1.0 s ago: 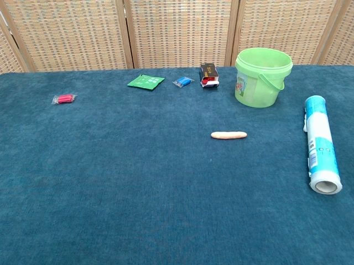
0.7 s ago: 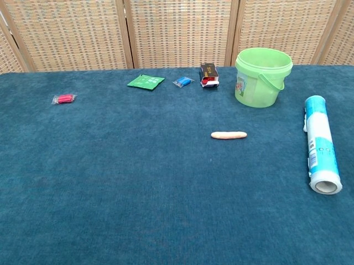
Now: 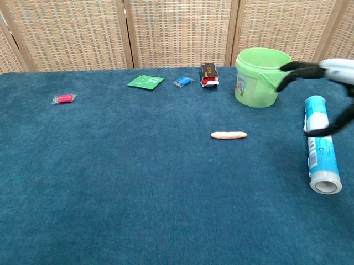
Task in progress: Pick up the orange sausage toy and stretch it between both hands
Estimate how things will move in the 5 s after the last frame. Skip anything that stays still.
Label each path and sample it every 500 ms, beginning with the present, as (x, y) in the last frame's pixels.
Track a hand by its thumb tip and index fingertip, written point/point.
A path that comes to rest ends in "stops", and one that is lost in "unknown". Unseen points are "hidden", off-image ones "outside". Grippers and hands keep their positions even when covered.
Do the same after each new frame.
orange sausage toy: (229, 135) (229, 135) (229, 135) (229, 135) (229, 136) (232, 136) (220, 128) (190, 110) (150, 99) (139, 104) (143, 104)
left robot hand: outside outside outside outside outside outside outside outside (38, 101)/(71, 54) (89, 106)/(112, 75) (114, 108)/(131, 84)
right robot hand: (306, 134)/(278, 91) (242, 126)/(230, 112) (234, 135)/(227, 125) (232, 136)/(227, 129) (232, 138)/(228, 131) (233, 139)/(232, 132) (223, 130)/(222, 125) (194, 112)/(193, 107) (154, 101)/(152, 96) (143, 105)/(143, 100) (147, 104)/(147, 101)

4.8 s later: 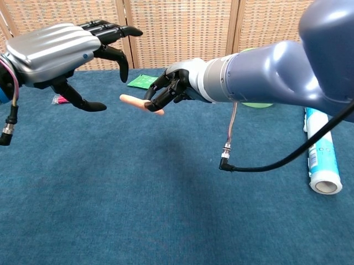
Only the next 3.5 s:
orange sausage toy: (142, 104) (145, 105) (147, 105) (148, 105) (150, 105) (152, 104) (151, 96) (139, 75)
left robot hand: (105, 107)/(124, 81) (128, 110)/(142, 89) (142, 111)/(152, 96) (146, 110)/(152, 100) (147, 107)/(151, 100) (147, 103)/(149, 98) (134, 90)/(136, 86) (87, 49)/(88, 43)
right robot hand: (145, 104)/(146, 100) (149, 105)/(149, 101) (152, 105)/(152, 101) (153, 104)/(153, 100) (156, 106)/(155, 101) (161, 106)/(161, 102) (173, 107)/(171, 104) (197, 105)/(195, 103)

